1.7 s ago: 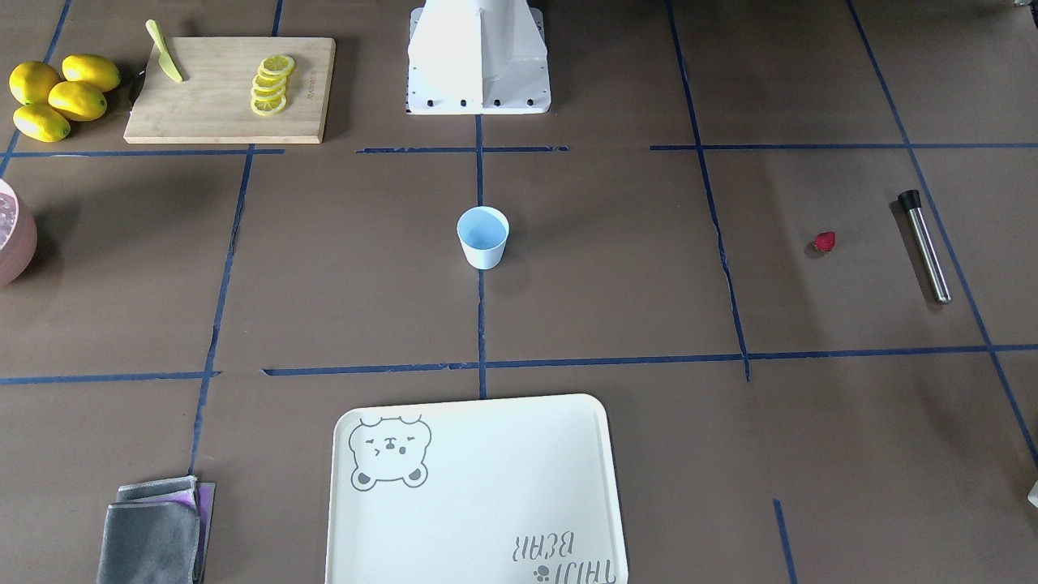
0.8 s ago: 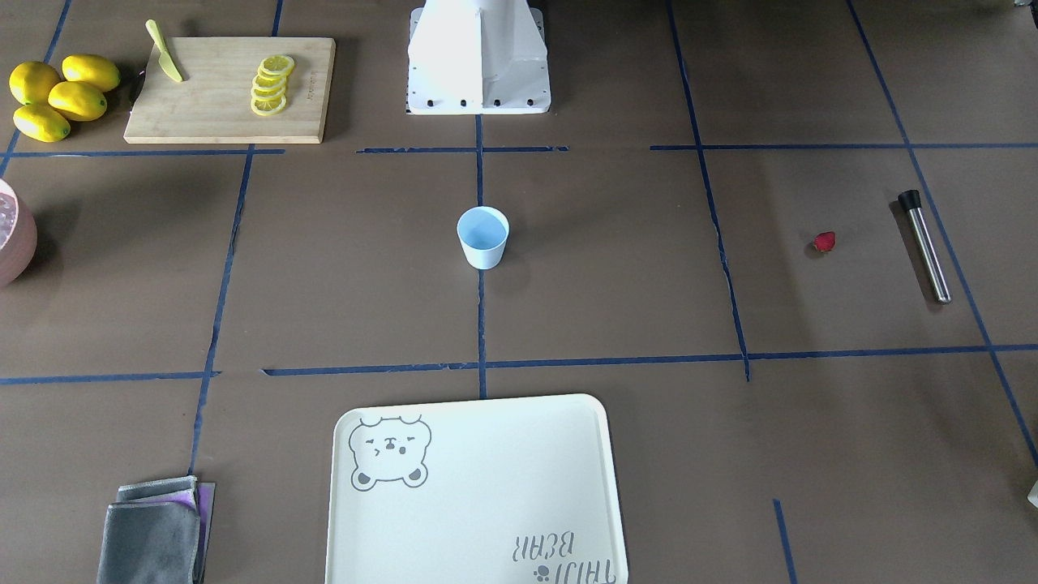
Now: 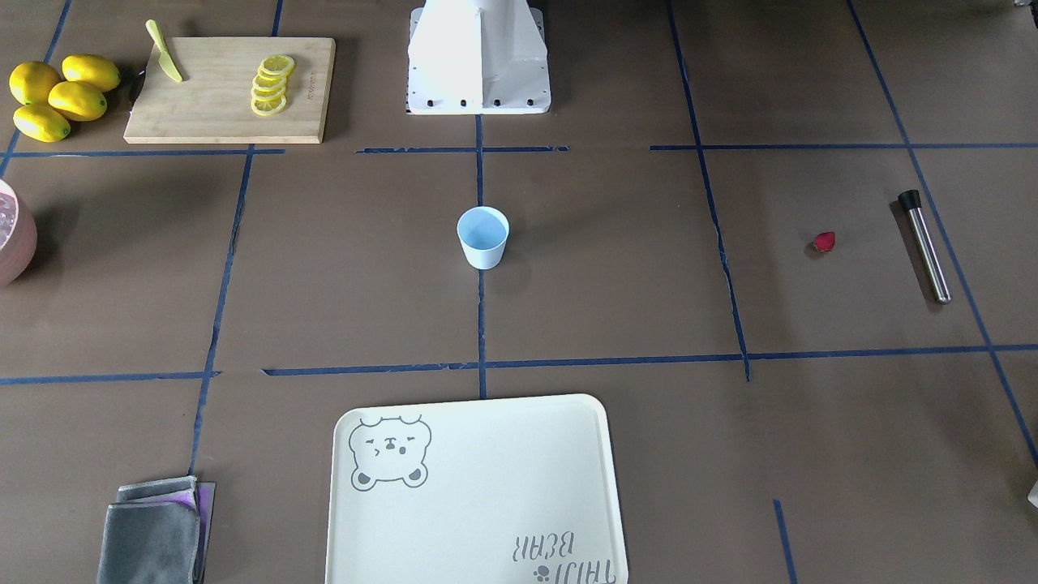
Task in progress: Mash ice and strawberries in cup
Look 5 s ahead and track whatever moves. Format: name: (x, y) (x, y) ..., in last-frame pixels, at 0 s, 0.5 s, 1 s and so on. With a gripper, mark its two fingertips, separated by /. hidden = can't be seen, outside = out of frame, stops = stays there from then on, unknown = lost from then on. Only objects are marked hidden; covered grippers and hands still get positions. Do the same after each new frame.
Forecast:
robot's left gripper: outside outside outside outside/(1026, 207) outside/(1020, 206) outside/(1017, 205) stops

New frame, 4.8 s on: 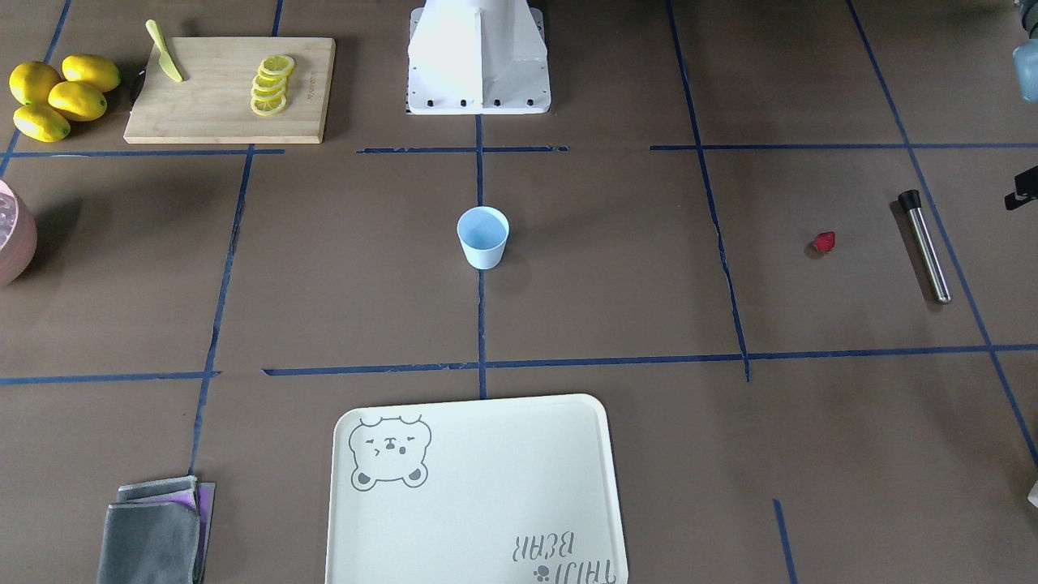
clear ice cube: hidden hidden hidden hidden hidden (89, 221) (198, 218) (372, 214) (482, 214) (482, 224) (483, 234)
robot's right gripper: outside outside outside outside outside (8, 207)/outside (271, 213)/(255, 217) (445, 193)/(430, 194) (501, 208)/(487, 209) (500, 213)/(486, 214) (491, 219)/(475, 219)

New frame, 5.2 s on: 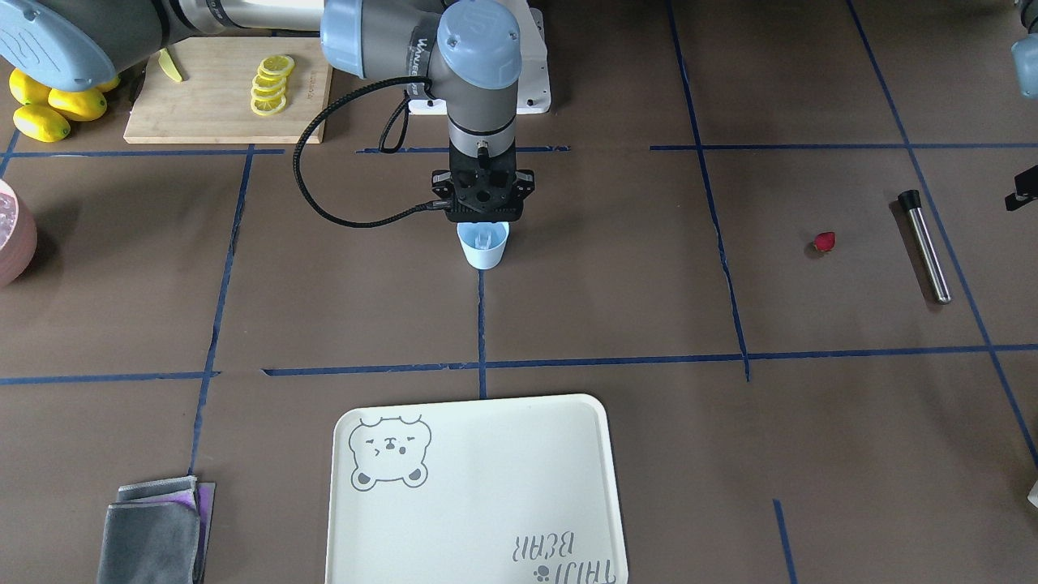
robot's right gripper: (492, 218)/(473, 218) (508, 212)/(457, 213) (459, 203)/(390, 204) (243, 221)/(165, 226) (42, 215)/outside outside outside outside outside outside outside

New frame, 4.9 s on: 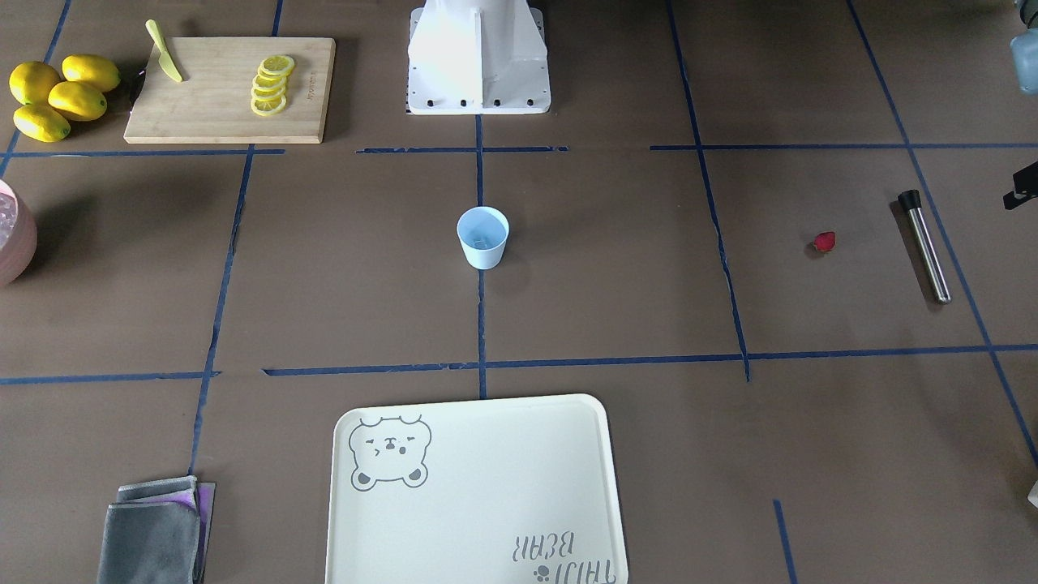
robot's right gripper: outside outside outside outside outside outside outside outside outside (118, 207)/(100, 214) (306, 198)/(289, 201)

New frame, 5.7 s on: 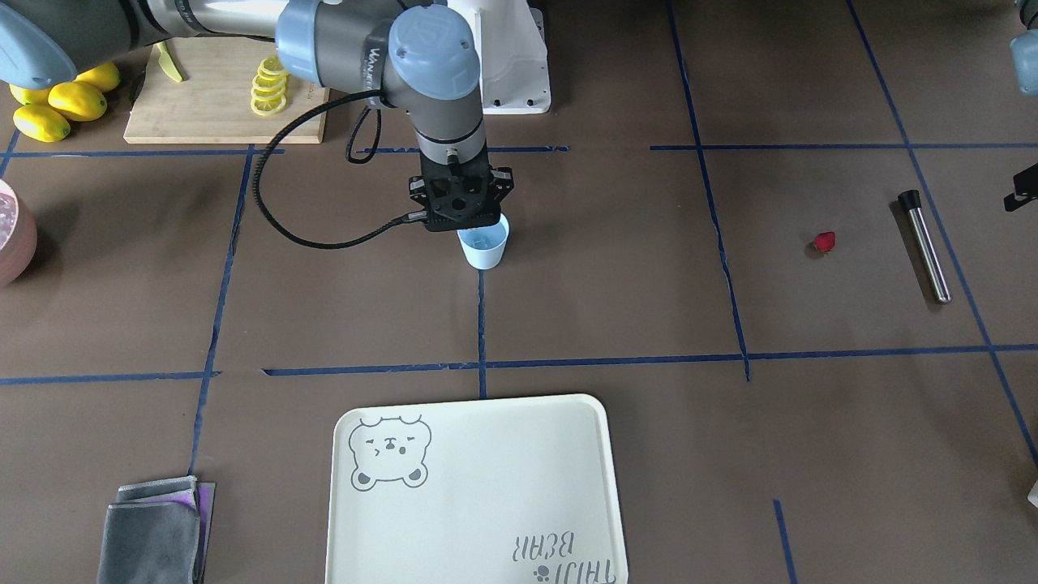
robot's right gripper: (475, 217)/(460, 219) (491, 210)/(476, 212) (496, 209)/(473, 212) (505, 208)/(457, 214) (438, 189)/(373, 198) (250, 178)/(173, 187) (60, 169)/outside outside outside outside outside

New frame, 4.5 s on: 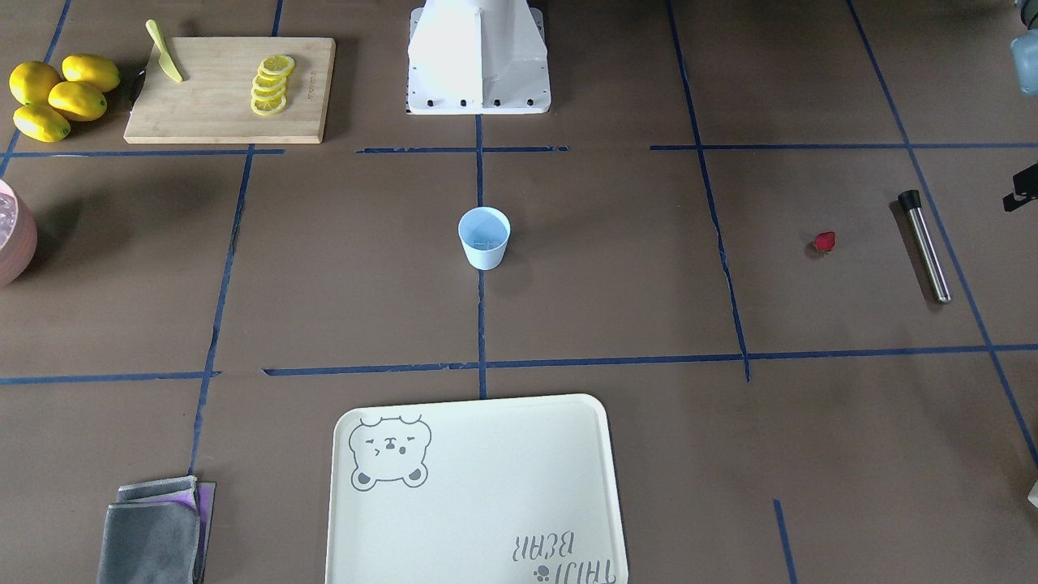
robot's right gripper: outside outside outside outside outside outside outside outside outside (46, 257)/(27, 264) (273, 236)/(257, 240)

